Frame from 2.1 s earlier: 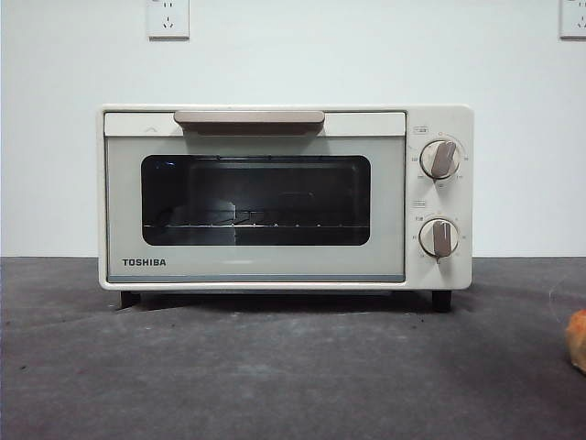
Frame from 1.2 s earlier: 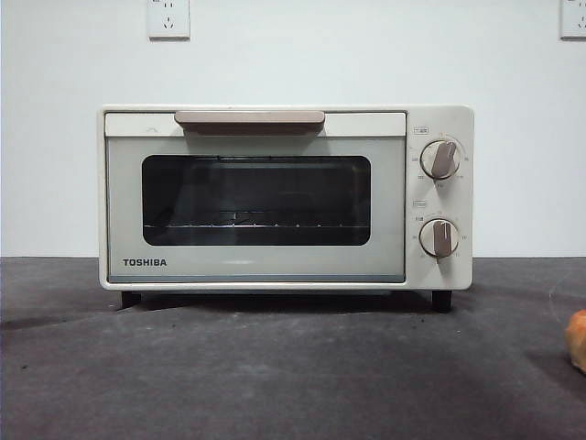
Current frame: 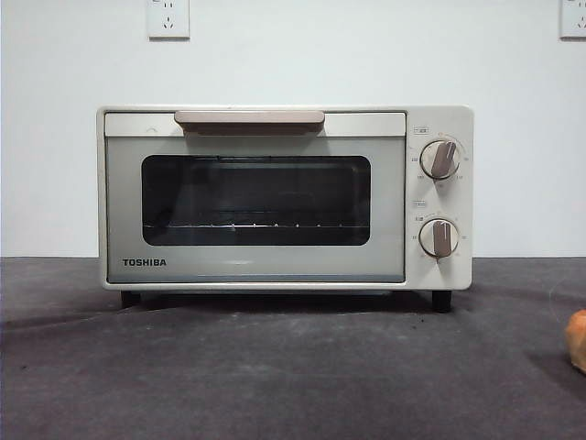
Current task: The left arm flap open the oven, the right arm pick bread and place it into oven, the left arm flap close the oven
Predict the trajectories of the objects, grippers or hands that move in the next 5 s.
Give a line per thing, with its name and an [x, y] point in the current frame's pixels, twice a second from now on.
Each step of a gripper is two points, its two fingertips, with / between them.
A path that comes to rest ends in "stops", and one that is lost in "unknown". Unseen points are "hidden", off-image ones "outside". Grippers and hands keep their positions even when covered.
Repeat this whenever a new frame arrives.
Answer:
golden bread loaf: [579, 341] [579, 341] [579, 341] [579, 341] [579, 341] [579, 341] [579, 341] [579, 341] [583, 321] [575, 212] [569, 62]
right gripper: outside outside outside outside [579, 165]/[584, 165] [576, 280]/[584, 281] [583, 336]/[584, 336] [581, 359]/[584, 359] [584, 330]/[584, 330] [583, 219]/[584, 219] [573, 60]/[584, 64]

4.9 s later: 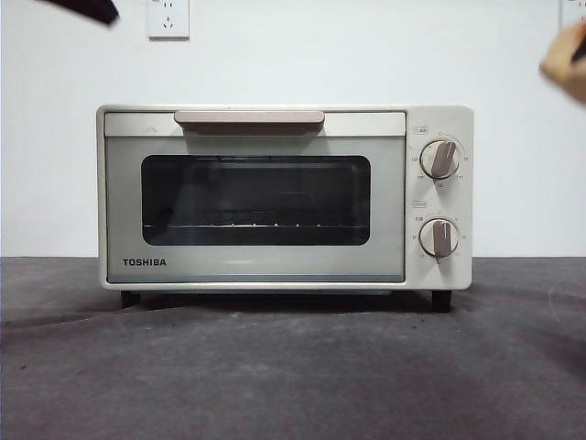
golden bread loaf: [569, 62] hidden hidden hidden hidden hidden hidden hidden hidden [478, 32] [362, 110]
oven door with glass window: [255, 197] [255, 197] [255, 197] [255, 197] [255, 196] [250, 202] [245, 224] [240, 256] [240, 296] [240, 306] [240, 306]
left gripper: [109, 24]/[117, 16] [201, 72]/[209, 65] [224, 109]/[233, 103] [228, 113]/[237, 108] [231, 116]/[240, 111] [229, 142]/[238, 135] [209, 196]/[219, 188] [189, 264]/[199, 254] [165, 260]/[176, 248] [77, 115]/[90, 102] outside
right gripper: [573, 60]/[584, 64] outside outside outside outside outside outside outside outside [472, 0]/[508, 31] [348, 74]/[384, 108]

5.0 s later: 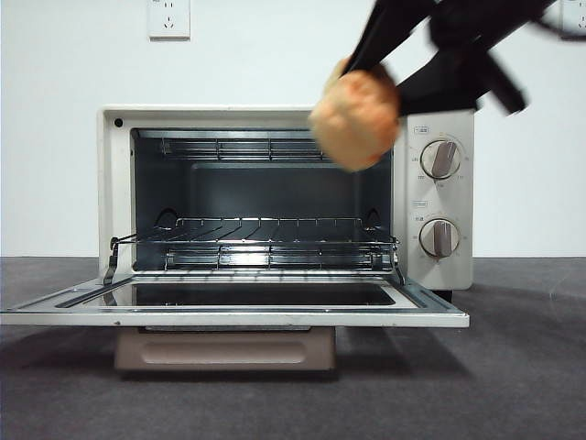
golden bread loaf: [355, 115] [312, 183] [313, 189] [315, 197] [312, 211] [312, 211] [312, 211] [312, 211] [312, 210] [313, 205] [312, 194]
oven door with glass window: [240, 306] [240, 306] [240, 306] [240, 306] [240, 306] [240, 306] [240, 306] [240, 306] [240, 304] [241, 279] [246, 213]
left gripper: outside outside outside outside outside outside [30, 141]/[41, 132] outside [5, 357]/[13, 347] [30, 321]/[39, 311] [81, 233]/[85, 228]
right gripper: [342, 78]/[377, 112] [305, 156]/[335, 180] [308, 165]/[335, 186] [295, 171]/[342, 201] [298, 143]/[358, 186] [324, 68]/[391, 125] outside outside outside outside outside

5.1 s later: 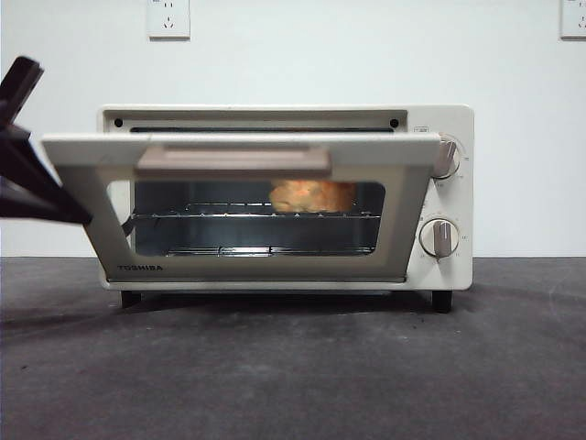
oven door with glass window: [246, 205] [255, 197] stops
left gripper: [87, 223]/[91, 217] [121, 137]/[123, 131] [98, 81]/[101, 75] outside outside outside outside outside outside outside outside

